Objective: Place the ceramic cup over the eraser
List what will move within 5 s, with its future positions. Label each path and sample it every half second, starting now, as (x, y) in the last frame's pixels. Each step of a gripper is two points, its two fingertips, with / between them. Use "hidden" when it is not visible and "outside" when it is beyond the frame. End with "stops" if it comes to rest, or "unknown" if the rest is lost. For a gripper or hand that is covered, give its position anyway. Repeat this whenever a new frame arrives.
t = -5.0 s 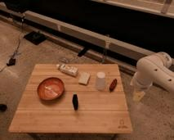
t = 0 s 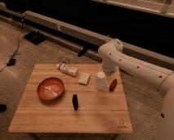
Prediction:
robot's right gripper: (108, 83)/(103, 75) (108, 84)/(102, 74) (107, 84)/(101, 74) (108, 86)/(99, 73) (104, 82)/(95, 70) (104, 82)/(95, 70) (105, 82)/(97, 72) (101, 80)/(99, 77) (99, 80)/(98, 79) (98, 80)/(98, 79) (97, 78)/(97, 77)

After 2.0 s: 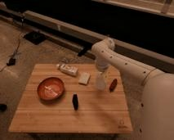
white ceramic cup: (101, 81) (101, 81) (100, 81) (100, 82) (99, 82) (98, 82) (98, 83) (94, 85) (91, 88) (88, 90) (84, 92)
robot's right gripper: (104, 82)/(95, 70) (104, 82)/(95, 70) (105, 82)/(97, 72) (101, 80)/(99, 77) (99, 80)/(98, 79) (98, 80)/(98, 79) (97, 78)/(97, 77) (94, 77)/(93, 77) (89, 78)/(88, 77) (85, 80)/(84, 79) (80, 84)/(79, 84)

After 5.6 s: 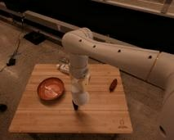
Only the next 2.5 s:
white ceramic cup: (80, 95) (78, 96) (76, 96) (76, 97) (77, 100) (77, 102)
robot's right gripper: (78, 89)/(77, 88) (77, 90)/(76, 89) (75, 90)/(74, 90) (75, 91)/(74, 90) (80, 96)/(70, 90) (83, 100)/(68, 91)

